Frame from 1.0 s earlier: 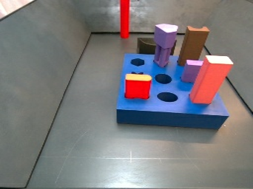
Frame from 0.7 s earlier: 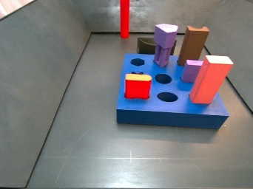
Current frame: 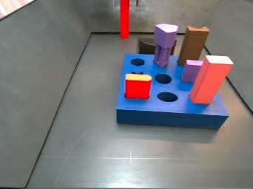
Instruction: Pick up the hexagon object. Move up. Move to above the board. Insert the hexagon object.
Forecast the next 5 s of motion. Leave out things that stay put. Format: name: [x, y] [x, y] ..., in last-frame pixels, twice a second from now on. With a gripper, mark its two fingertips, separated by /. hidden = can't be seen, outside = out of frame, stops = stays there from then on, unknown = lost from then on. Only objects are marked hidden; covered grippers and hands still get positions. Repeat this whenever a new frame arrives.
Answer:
red hexagonal peg: [125, 19] [125, 19] [126, 19] [126, 19] [126, 15] [127, 11] [127, 6] [125, 7] [123, 9] [121, 13] [118, 16]
gripper: [137, 7]/[116, 6] [138, 9]/[118, 9] [132, 9]/[123, 9] [132, 9]/[123, 9] [132, 2]/[123, 2] outside outside outside outside outside outside

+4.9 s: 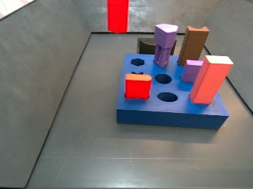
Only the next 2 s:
red hexagonal peg: [118, 16] [121, 19] [134, 23] [137, 28] [140, 32]
gripper: outside outside outside [150, 14]/[135, 12] [151, 21]/[136, 20]

